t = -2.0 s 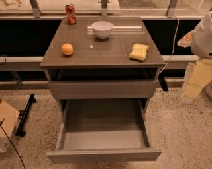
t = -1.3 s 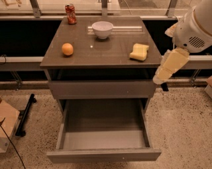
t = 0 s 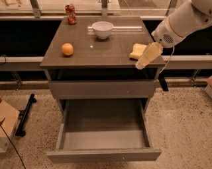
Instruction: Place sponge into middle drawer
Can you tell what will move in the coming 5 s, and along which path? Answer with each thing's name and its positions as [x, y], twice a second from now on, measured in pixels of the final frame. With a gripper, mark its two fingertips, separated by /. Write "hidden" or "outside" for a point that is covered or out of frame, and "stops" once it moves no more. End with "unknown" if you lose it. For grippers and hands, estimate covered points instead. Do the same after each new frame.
yellow sponge: [139, 52] [139, 52] [139, 52] [139, 52] [139, 52] [139, 52] [138, 51] [136, 50] [133, 49] [131, 51] [131, 61]
robot gripper: [138, 67]/[153, 34] [134, 65]/[147, 39] [129, 63]/[142, 45] [125, 59]/[139, 45] [125, 58]/[138, 45] [125, 58]/[138, 47] [129, 56]/[136, 50] [129, 56]/[135, 48] [129, 55]/[135, 46] [130, 59]/[136, 48] [131, 70]/[138, 55]

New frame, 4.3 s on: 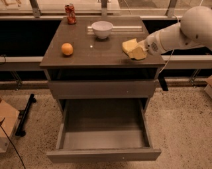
yellow sponge: [131, 48] [131, 58] [132, 73] [130, 88] [126, 100] [123, 102] [120, 107] [116, 115] [115, 121] [115, 127] [115, 132]
robot gripper: [129, 55]/[135, 45] [131, 66]/[137, 53] [132, 82]/[138, 67] [130, 96]/[136, 83] [126, 108]/[132, 96] [123, 109]/[129, 97] [120, 114]/[125, 103] [116, 121]/[122, 110] [114, 128]/[120, 118] [113, 133]/[119, 124] [113, 136]/[118, 129]

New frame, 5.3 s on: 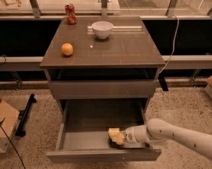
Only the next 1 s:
robot gripper: [112, 139]/[117, 132] [111, 139]/[117, 132] [107, 141]/[116, 132]

